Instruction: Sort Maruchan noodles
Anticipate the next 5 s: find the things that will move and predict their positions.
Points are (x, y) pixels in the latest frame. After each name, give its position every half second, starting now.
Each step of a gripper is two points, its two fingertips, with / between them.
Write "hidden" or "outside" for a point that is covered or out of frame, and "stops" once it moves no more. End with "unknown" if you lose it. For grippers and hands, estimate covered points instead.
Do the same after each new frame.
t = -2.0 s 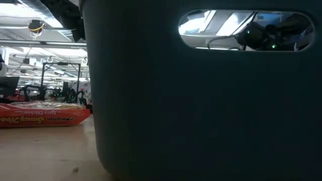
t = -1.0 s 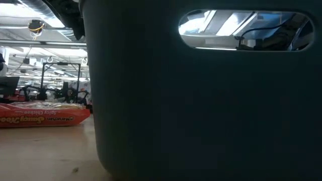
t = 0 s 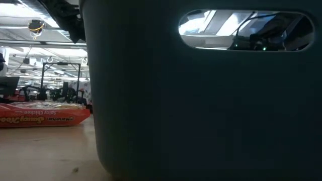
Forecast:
yellow and red noodle package: hidden hidden hidden hidden hidden hidden (191, 43) (186, 38) (187, 33) (187, 29) (188, 30)
left gripper: (137, 77)/(127, 79) (138, 75)/(128, 77) (138, 73)/(128, 76) (139, 73)/(129, 75) (140, 74)/(130, 77) (149, 66)/(140, 71) (166, 40)/(162, 53) (178, 31)/(175, 43) (184, 31)/(182, 36) (186, 29)/(185, 31) (186, 29)/(185, 31)
right gripper: (236, 116)/(219, 113) (231, 119)/(217, 116) (224, 118)/(218, 117) (219, 109)/(216, 108) (214, 90)/(211, 89) (206, 66)/(204, 66) (193, 44)/(195, 47) (192, 42)/(194, 46) (206, 36)/(204, 44) (200, 27)/(200, 39) (184, 27)/(189, 33)

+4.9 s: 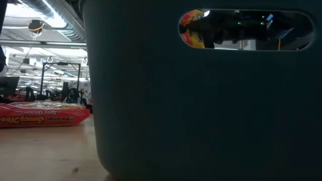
yellow and red noodle package: (188, 29) (188, 31) (186, 37) (184, 44) hidden hidden hidden hidden hidden hidden hidden
left gripper: (187, 29)/(185, 31) (185, 29)/(182, 33) (160, 39)/(154, 46) (137, 70)/(129, 74) (131, 87)/(123, 90) (131, 85)/(124, 87) (133, 80)/(125, 83) (133, 78)/(126, 81) stops
right gripper: (185, 26)/(190, 33) (181, 33)/(184, 33) (181, 39)/(183, 40) (178, 55)/(180, 57) (170, 81)/(172, 83) (173, 95)/(175, 96) (169, 93)/(172, 94) (163, 89)/(169, 91) (163, 88)/(172, 90) (164, 83)/(174, 85) (169, 78)/(179, 80)

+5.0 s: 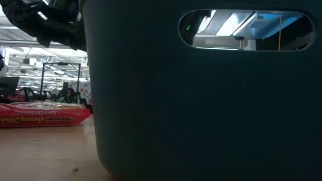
left gripper: (133, 77)/(126, 80) (135, 81)/(128, 84) (136, 84)/(128, 87) (134, 86)/(126, 89) (137, 84)/(128, 87) (166, 73)/(152, 76) (227, 71)/(210, 76) (231, 103)/(209, 106) (237, 105)/(214, 109) (238, 101)/(220, 105) (227, 110)/(215, 112)
right gripper: (169, 78)/(179, 80) (227, 76)/(242, 78) (269, 83)/(286, 86) (301, 79)/(316, 84) outside outside outside outside outside outside outside

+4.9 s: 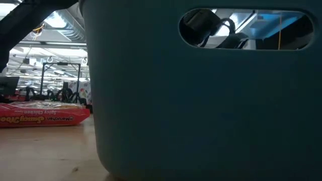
left gripper: (226, 111)/(214, 113) (229, 106)/(221, 108) (206, 91)/(199, 94) (182, 77)/(176, 79) (164, 68)/(159, 71) (165, 83)/(160, 86) (167, 96)/(161, 98) (155, 82)/(150, 84) (139, 70)/(134, 73) (120, 83)/(115, 85) (109, 94)/(103, 96)
right gripper: outside (279, 18)/(292, 8) (273, 38)/(288, 34) (267, 59)/(285, 60) (261, 75)/(281, 80) (260, 72)/(280, 77) (259, 70)/(279, 75) (265, 77)/(286, 82) (275, 82)/(295, 87) outside outside

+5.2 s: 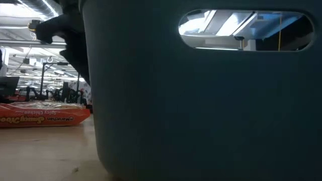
left gripper: (106, 98)/(100, 100) (114, 102)/(106, 104) (122, 106)/(113, 109) (126, 108)/(116, 111) (125, 107)/(115, 109) (119, 108)/(109, 110) (113, 108)/(103, 111) (111, 108)/(101, 111) (113, 103)/(103, 106) stops
right gripper: outside outside (206, 103)/(221, 106) (212, 93)/(227, 95) (262, 70)/(279, 73) (295, 65)/(312, 70) (302, 70)/(319, 75) (269, 96)/(289, 98) (262, 111)/(282, 113) (257, 118)/(273, 120) (254, 122)/(265, 123)

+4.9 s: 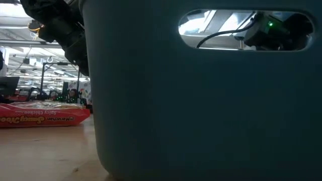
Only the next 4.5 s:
left gripper: (115, 103)/(105, 106) (116, 103)/(105, 106) (117, 103)/(107, 106) (118, 103)/(108, 106) (121, 102)/(111, 104) (124, 100)/(114, 103) stops
right gripper: (254, 123)/(267, 125) (254, 117)/(260, 118) (244, 90)/(249, 92) (212, 48)/(216, 51) (188, 68)/(192, 71) (173, 82)/(178, 85) (170, 86)/(178, 89) (170, 75)/(180, 78) (214, 84)/(229, 87) (247, 96)/(264, 98)

